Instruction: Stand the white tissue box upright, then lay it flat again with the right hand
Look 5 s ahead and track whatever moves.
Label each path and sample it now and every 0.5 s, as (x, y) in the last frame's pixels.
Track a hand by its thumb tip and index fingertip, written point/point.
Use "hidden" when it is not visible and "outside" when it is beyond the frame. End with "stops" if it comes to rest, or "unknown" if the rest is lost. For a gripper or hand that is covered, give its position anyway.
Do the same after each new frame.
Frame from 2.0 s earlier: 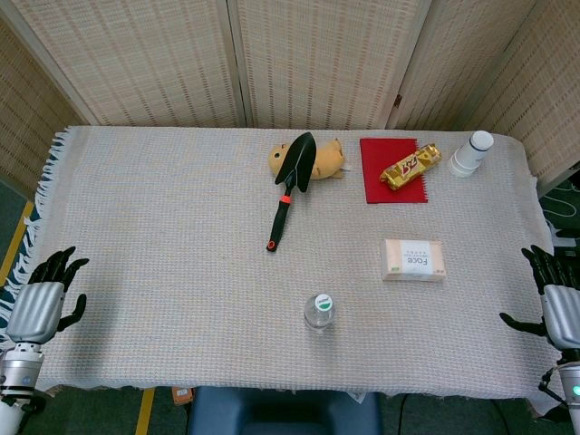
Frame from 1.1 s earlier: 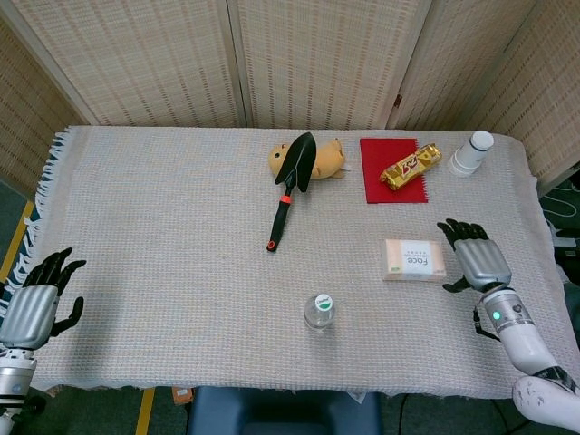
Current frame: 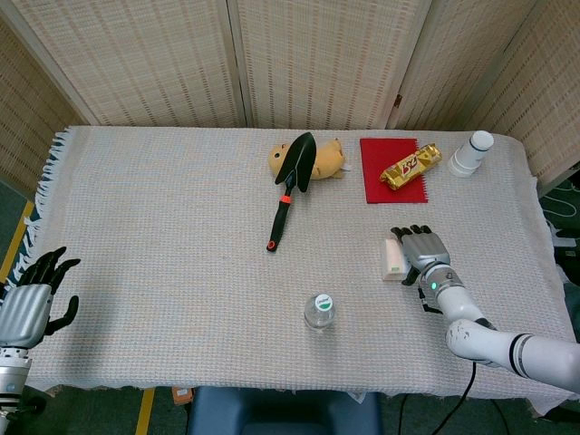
white tissue box: (412, 260) (412, 261) (407, 257) (385, 241) (377, 239) (373, 246) (380, 250) (387, 251) (392, 252) stops
right robot hand: (403, 283)/(391, 229) (401, 281)/(390, 239) (394, 273)/(387, 235) (375, 254)/(379, 214) (378, 249)/(386, 208) (376, 257)/(383, 216) (384, 260)/(390, 220) (391, 263)/(395, 220) (394, 270)/(396, 219) (399, 269)/(400, 211) (412, 272)/(407, 211)

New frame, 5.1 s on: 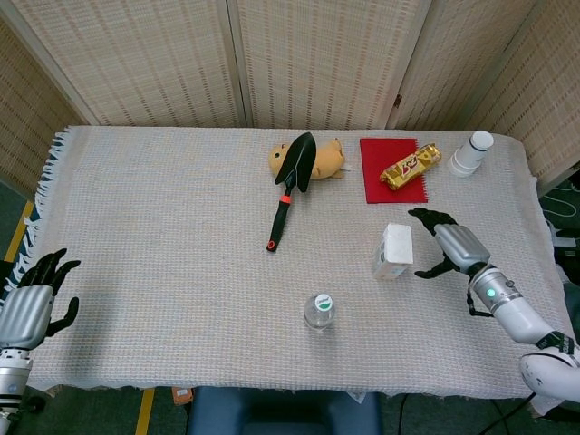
white tissue box: (392, 252) (392, 252) (392, 252) (392, 252) (392, 252) (391, 250) (380, 231) (370, 227) (365, 241) (368, 245) (378, 250)
right robot hand: (415, 273)/(409, 211) (409, 270)/(403, 211) (402, 267)/(396, 209) (397, 266)/(391, 212) (394, 266)/(387, 222) (391, 262)/(388, 222) (385, 248)/(384, 206) (385, 242)/(388, 202) (378, 256)/(376, 217) (386, 261)/(384, 223) (396, 266)/(393, 230)

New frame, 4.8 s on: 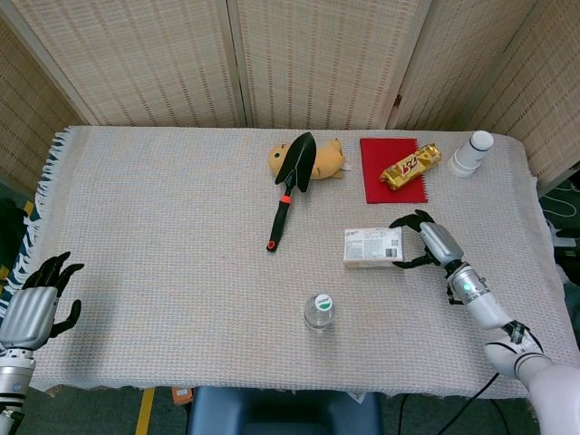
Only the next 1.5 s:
white tissue box: (373, 247) (383, 252) stops
right robot hand: (393, 263)/(390, 227) (401, 269)/(397, 230) (405, 271)/(402, 218) (410, 273)/(406, 217)

